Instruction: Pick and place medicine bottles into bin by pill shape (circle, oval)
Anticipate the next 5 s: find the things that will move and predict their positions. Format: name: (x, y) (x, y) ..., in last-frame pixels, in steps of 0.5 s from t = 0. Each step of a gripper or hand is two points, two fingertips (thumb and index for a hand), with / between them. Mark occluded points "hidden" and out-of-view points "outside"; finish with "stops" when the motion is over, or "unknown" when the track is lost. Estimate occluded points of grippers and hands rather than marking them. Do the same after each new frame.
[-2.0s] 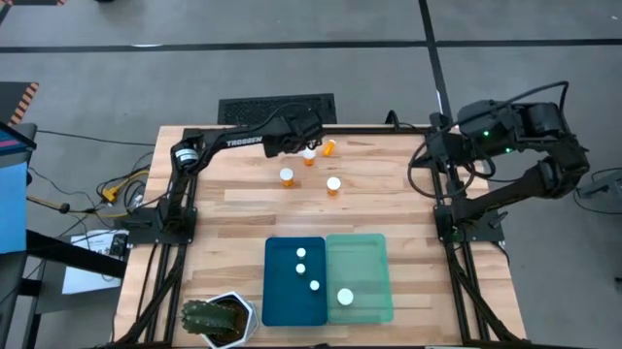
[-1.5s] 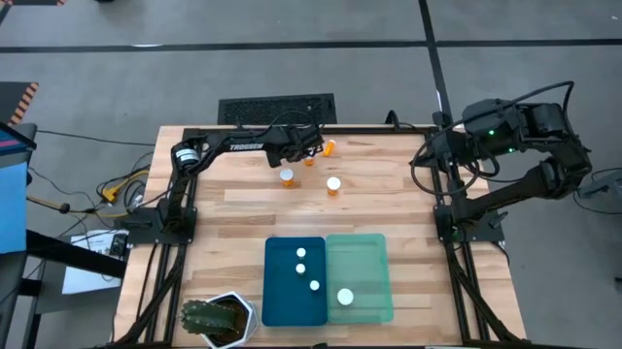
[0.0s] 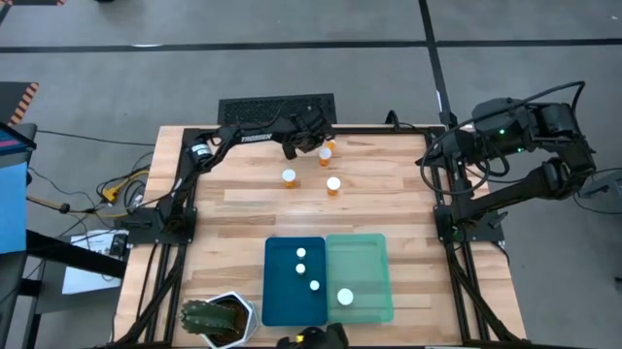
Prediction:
wide white-capped bottle: (345, 297) (345, 297) (345, 297) (345, 297) hidden hidden (346, 297) (346, 297) (341, 300) (337, 306) (336, 314)
human hand: outside outside outside outside (361, 336)/(377, 319) (364, 335)/(381, 315) (380, 327)/(393, 303) (392, 316)/(400, 292) (386, 312)/(393, 289) (379, 312)/(386, 289) (375, 312)/(382, 290)
robot's left gripper: (316, 143)/(316, 143) (323, 144)/(323, 144) (323, 122)/(323, 122) (283, 98)/(283, 98) (257, 92)/(257, 92) (255, 96)/(255, 96) stops
robot's right gripper: (418, 166)/(418, 166) (409, 131)/(409, 131) (356, 112)/(356, 112) (338, 127)/(338, 127) (328, 132)/(328, 132) (332, 140)/(332, 140) (336, 129)/(336, 129) (347, 122)/(347, 122) (341, 132)/(341, 132) (338, 135)/(338, 135) (334, 136)/(334, 136)

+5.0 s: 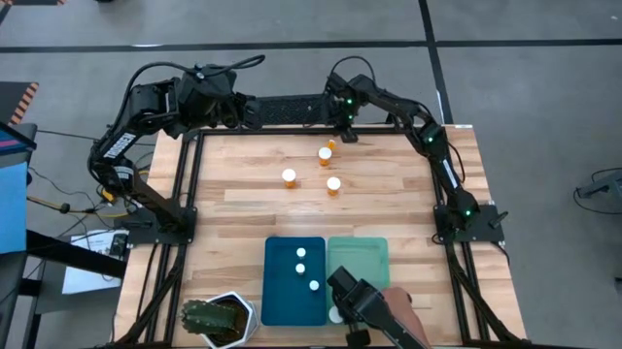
slim orange pill bottle: (330, 146) (330, 146) (330, 146) (330, 146) (327, 150) (323, 155) stops
light green tray: (360, 281) (360, 281) (360, 281) (357, 283) (354, 289) (352, 294) stops
wide white-capped bottle: (336, 314) (337, 314) (337, 314) (335, 318) (332, 326) (330, 332) (330, 333) (332, 335) (336, 332) (336, 332) hidden
human hand: (375, 312)/(382, 290) (377, 310)/(384, 287) (377, 306)/(383, 283) (372, 308)/(378, 287) (366, 315)/(373, 293) (363, 320)/(369, 298) (363, 320)/(368, 299) (367, 323)/(374, 302) (385, 334)/(391, 317) (389, 346)/(389, 331) (364, 347)/(356, 323)
robot's right gripper: (334, 136)/(334, 136) (334, 135)/(334, 135) (337, 134)/(337, 134) (335, 138)/(335, 138) (334, 145)/(334, 145) (332, 148)/(332, 148) (332, 146)/(332, 146) (331, 145)/(331, 145) (328, 135)/(326, 128) (345, 126)/(343, 109) (331, 157)/(327, 138)

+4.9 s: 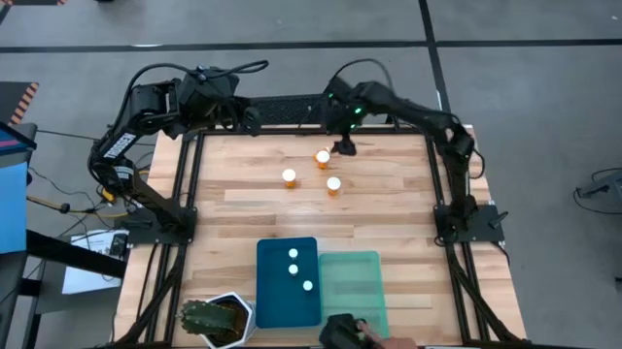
slim orange pill bottle: (321, 155) (321, 155) (321, 155) (321, 155) (321, 155) (321, 155) (321, 154) (329, 161) (339, 169) (339, 170) (347, 176)
wide orange pill bottle with white cap: (323, 160) (323, 160) (323, 160) (323, 160) (322, 160) (323, 156) (323, 147) (322, 147) (322, 148) (328, 144) (334, 155)
human hand: (366, 347)/(359, 324) (356, 346)/(345, 321) (355, 346)/(345, 322) (354, 345)/(344, 324) (355, 346)/(346, 328) (360, 345)/(348, 329) (361, 335)/(348, 314) (360, 339)/(348, 321) (359, 347)/(349, 333) (367, 339)/(355, 319) (366, 344)/(362, 329)
robot's right gripper: (330, 153)/(328, 136) (327, 163)/(322, 143) (327, 164)/(321, 145) (326, 167)/(321, 149) (325, 162)/(322, 151) (328, 161)/(325, 152) (322, 142)/(320, 132) (331, 155)/(328, 146) (325, 150)/(323, 140) (330, 148)/(328, 138) (333, 158)/(332, 149)

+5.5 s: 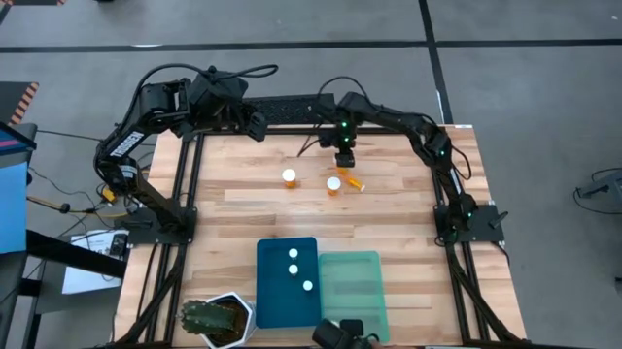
wide orange pill bottle with white cap: (341, 165) (317, 170) (307, 181) stops
robot's left gripper: (256, 109)/(264, 113) (256, 109)/(264, 113) (256, 109)/(264, 113) (256, 109)/(264, 113) (256, 108)/(264, 113) (260, 111)/(268, 117) (264, 106)/(273, 113) (264, 107)/(274, 114) (265, 108)/(274, 114) (265, 108)/(274, 114) (278, 92)/(288, 98)
robot's right gripper: (343, 166)/(342, 158) (315, 171)/(314, 161) (313, 184)/(312, 174) (309, 186)/(308, 174) (312, 177)/(311, 160) (365, 175)/(371, 160) (355, 177)/(362, 163) (353, 185)/(359, 171) (356, 183)/(359, 174) (355, 177)/(357, 173) (350, 113)/(352, 109)

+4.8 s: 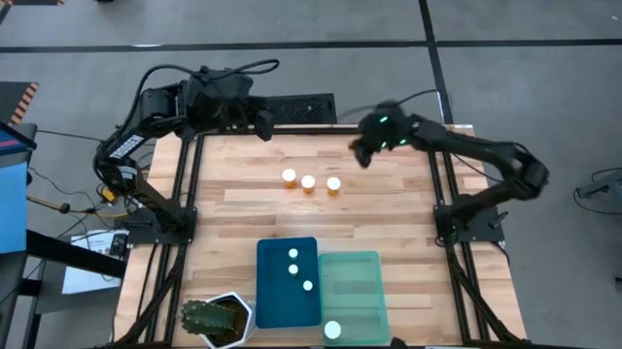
slim orange pill bottle: hidden hidden hidden (375, 111) (377, 134) (375, 148) (371, 156) (368, 160) (370, 164) (368, 171) (369, 170)
robot's left gripper: (266, 102)/(276, 108) (327, 89)/(333, 97) (347, 97)/(345, 103) (356, 111)/(350, 113) (360, 129)/(354, 125) (364, 151)/(361, 142) (364, 159)/(361, 148) (364, 164)/(361, 153) (362, 174)/(359, 163) stops
robot's right gripper: (347, 148)/(350, 144) (392, 84)/(391, 79) (393, 97)/(391, 90) (385, 110)/(384, 102) (386, 134)/(383, 125) (389, 148)/(386, 140) (386, 159)/(383, 150) (380, 166)/(378, 157) (382, 168)/(380, 159) (380, 179)/(378, 170) (382, 177)/(380, 169)

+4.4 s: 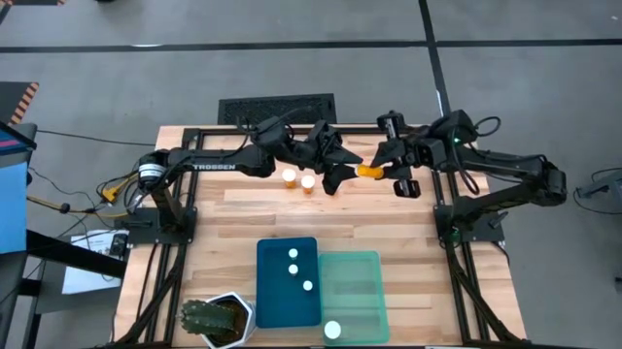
slim orange pill bottle: (368, 172) (369, 170) (369, 169) (369, 167) (368, 166) (361, 167) (359, 166) (359, 166) (331, 155) (297, 189) hidden
robot's left gripper: (364, 173)/(362, 162) (365, 172)/(362, 161) (363, 169)/(360, 160) (363, 169)/(360, 160) (362, 167)/(359, 160) (358, 163)/(355, 156) (337, 193)/(331, 191) (355, 161)/(352, 165) (329, 146)/(330, 152) (285, 172)/(287, 179) (281, 226)/(281, 234)
robot's right gripper: (381, 177)/(379, 169) (381, 177)/(379, 169) (382, 177)/(380, 168) (380, 173)/(378, 165) (378, 173)/(374, 160) (394, 162)/(386, 138) (434, 148)/(429, 124) (439, 142)/(434, 119) (440, 142)/(435, 119) (434, 144)/(428, 122) (428, 146)/(421, 126)

